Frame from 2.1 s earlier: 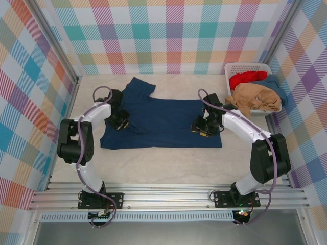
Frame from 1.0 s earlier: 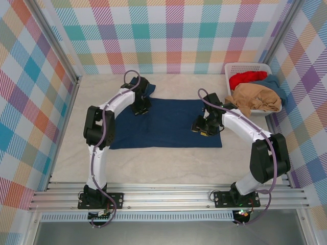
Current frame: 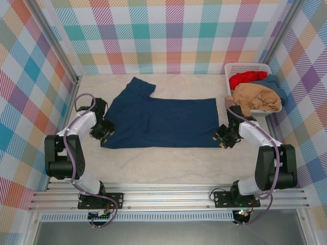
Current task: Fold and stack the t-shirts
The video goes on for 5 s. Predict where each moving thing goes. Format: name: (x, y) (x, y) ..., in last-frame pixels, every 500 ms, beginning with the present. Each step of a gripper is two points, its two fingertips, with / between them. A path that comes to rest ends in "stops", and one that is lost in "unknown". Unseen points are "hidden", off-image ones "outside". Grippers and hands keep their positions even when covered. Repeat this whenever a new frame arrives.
navy blue t-shirt: (156, 120) (156, 121) (156, 122) (153, 128) (150, 134) (149, 138) (149, 141) (149, 144) stops
robot's left gripper: (106, 139)/(111, 134) (104, 146)/(106, 143) (99, 143)/(103, 139) (115, 137)/(119, 133) (103, 153)/(106, 148) (101, 166)/(103, 162) (97, 164)/(101, 158) (111, 108)/(117, 102) (122, 94)/(127, 89) stops
robot's right gripper: (215, 139)/(220, 144) (216, 143)/(220, 147) (220, 143)/(223, 147) (209, 138)/(212, 141) (204, 150)/(207, 153) (206, 165)/(210, 167) (205, 161)/(212, 165) (203, 117)/(210, 120) (206, 116)/(214, 119) (208, 117)/(212, 119) (210, 119)/(210, 119)

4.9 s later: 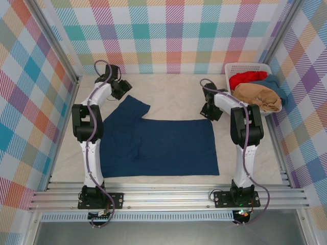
navy blue t-shirt: (149, 144) (149, 144) (149, 144) (149, 144) (148, 144) (149, 148) (151, 152) (152, 156) stops
robot's left gripper: (123, 95)/(129, 89) (125, 91)/(130, 87) (127, 97)/(131, 95) (129, 96)/(129, 96) (125, 92)/(125, 92) (120, 117)/(120, 117) (109, 145)/(109, 145) (104, 156)/(104, 156) (97, 157)/(97, 157) (96, 162)/(96, 162) (97, 157)/(97, 157)
robot's right gripper: (210, 119)/(210, 119) (210, 119)/(210, 119) (209, 119)/(210, 119) (209, 119)/(209, 119) (207, 118)/(207, 118) (207, 129)/(207, 129) (211, 142)/(211, 142) (216, 144)/(216, 144) (218, 145)/(218, 145) (219, 153)/(219, 153) (216, 132)/(216, 132)

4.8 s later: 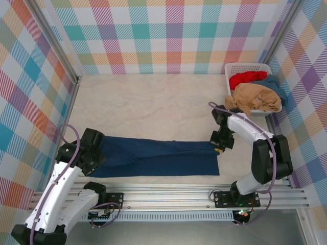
robot's left gripper: (96, 164)/(96, 163) (101, 124)/(101, 124) (97, 147)/(97, 147) (95, 160)/(95, 160) (90, 163)/(90, 163) (88, 161)/(88, 161) (91, 165)/(91, 165) (89, 162)/(90, 162) (87, 159)/(87, 159) (92, 164)/(92, 163) (88, 141)/(97, 133)
robot's right gripper: (218, 150)/(219, 150) (213, 116)/(213, 116) (215, 133)/(215, 133) (218, 147)/(218, 147) (218, 147)/(218, 147) (217, 146)/(217, 146) (218, 148)/(218, 149) (217, 149)/(217, 149) (216, 150)/(216, 150) (214, 148)/(220, 150) (209, 138)/(214, 140)

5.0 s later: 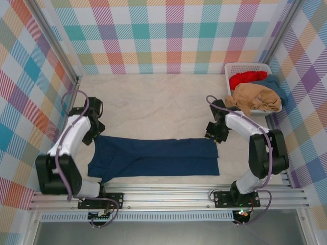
navy blue t-shirt: (152, 157) (152, 157) (150, 146) (150, 143) (150, 140) stops
robot's left gripper: (88, 141)/(97, 133) (95, 137)/(99, 134) (96, 125)/(96, 125) (97, 118)/(97, 118) (91, 114)/(96, 110) (111, 139)/(116, 135) (111, 134)/(115, 129) (114, 136)/(117, 133) (116, 135)/(116, 135) (121, 143)/(122, 143) (126, 153)/(126, 153)
robot's right gripper: (209, 138)/(214, 140) (209, 136)/(214, 139) (211, 129)/(211, 129) (209, 122)/(209, 122) (207, 117)/(212, 119) (184, 123)/(189, 125) (180, 128)/(185, 130) stops

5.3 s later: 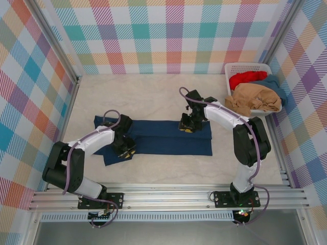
robot's left gripper: (129, 155)/(132, 153) (120, 149)/(125, 146) (127, 133)/(131, 130) (135, 138)/(139, 136) (101, 141)/(108, 134) (94, 119)/(98, 113) (97, 117)/(97, 117) (94, 116)/(94, 116) (90, 123)/(94, 117) (104, 154)/(108, 149) (102, 154)/(105, 151)
robot's right gripper: (181, 129)/(185, 130) (181, 129)/(185, 130) (182, 131)/(186, 132) (181, 130)/(185, 132) (181, 131)/(185, 132) (195, 118)/(200, 120) (206, 121)/(208, 122) (209, 121)/(209, 121) (204, 115)/(210, 117) (196, 117)/(202, 120) (193, 121)/(199, 123)

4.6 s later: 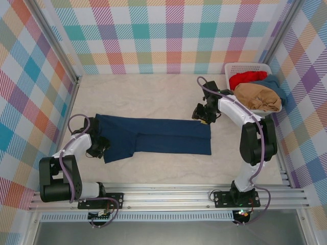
navy blue t-shirt: (148, 136) (148, 136) (148, 136) (149, 135) (149, 135) (149, 135) (150, 135) (149, 133) (151, 130) (154, 126) (157, 124)
robot's left gripper: (103, 153)/(107, 148) (102, 153)/(104, 151) (101, 146)/(101, 146) (99, 135)/(99, 135) (96, 133)/(98, 132) (100, 136)/(104, 132) (115, 143)/(117, 140) (110, 131)/(113, 126) (115, 129)/(118, 125) (130, 99)/(132, 96) (152, 91)/(154, 88)
robot's right gripper: (195, 119)/(201, 121) (193, 121)/(199, 123) (192, 121)/(198, 123) (192, 121)/(198, 123) (192, 121)/(198, 124) (192, 123)/(198, 126) (198, 127)/(203, 129) (199, 129)/(205, 130) (200, 133)/(206, 135) (189, 151)/(195, 154) (166, 161)/(171, 164)

